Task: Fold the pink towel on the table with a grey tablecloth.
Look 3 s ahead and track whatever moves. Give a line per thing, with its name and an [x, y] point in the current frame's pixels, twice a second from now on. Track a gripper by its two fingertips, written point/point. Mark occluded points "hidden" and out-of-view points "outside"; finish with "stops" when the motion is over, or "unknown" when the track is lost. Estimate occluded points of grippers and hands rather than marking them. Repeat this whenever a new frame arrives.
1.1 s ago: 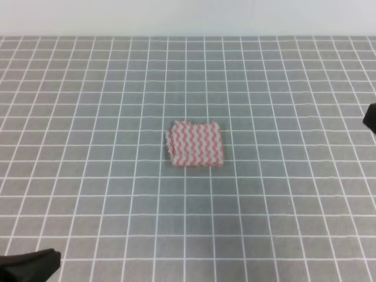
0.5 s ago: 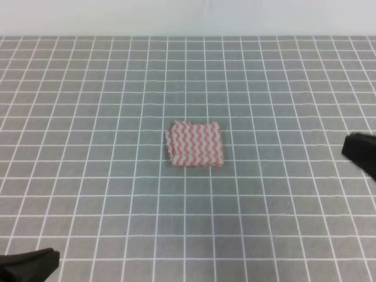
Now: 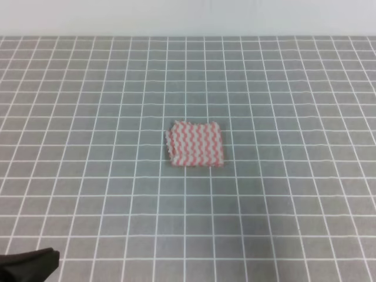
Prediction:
left gripper: [59, 253]/[53, 249] [59, 253]/[53, 249] [59, 253]/[53, 249] [59, 253]/[53, 249] [54, 247]/[48, 243] outside outside

